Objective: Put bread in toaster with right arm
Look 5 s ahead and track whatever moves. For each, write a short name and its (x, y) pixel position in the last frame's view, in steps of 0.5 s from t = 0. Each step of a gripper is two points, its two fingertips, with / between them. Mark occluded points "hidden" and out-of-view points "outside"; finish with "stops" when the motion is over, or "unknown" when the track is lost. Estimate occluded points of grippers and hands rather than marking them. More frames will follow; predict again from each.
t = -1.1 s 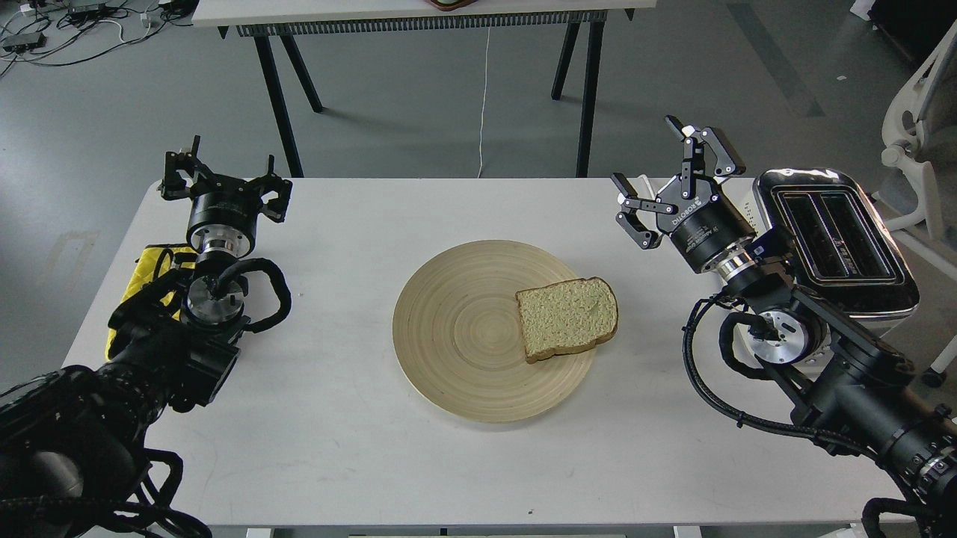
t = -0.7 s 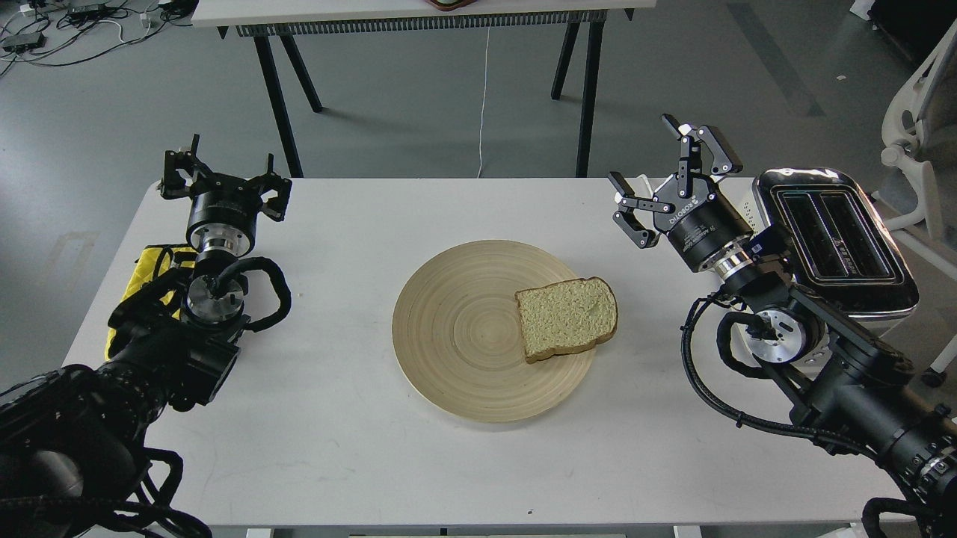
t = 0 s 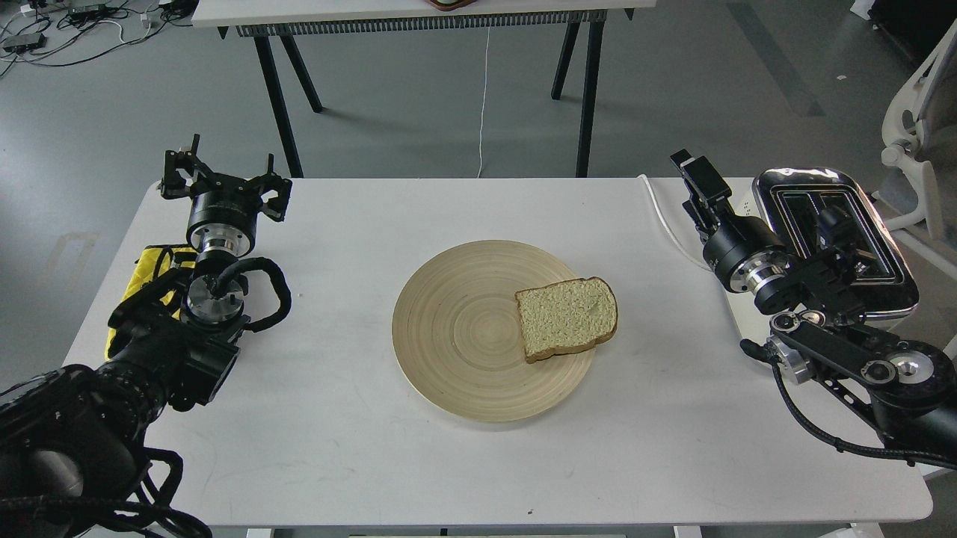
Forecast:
slice of bread: (567, 318) (567, 318) (565, 318) (563, 316) (587, 277) (752, 135) (908, 153) (876, 199) (854, 223) (829, 239) hidden
robot's right gripper: (683, 162)/(695, 203) (639, 264)/(663, 296) (601, 303)/(615, 319) (603, 304)/(608, 310) (610, 278)/(610, 278) (826, 114)/(826, 115) outside (937, 177)/(938, 177) (899, 209)/(908, 212) (862, 188)/(908, 208) (783, 85)/(795, 127)

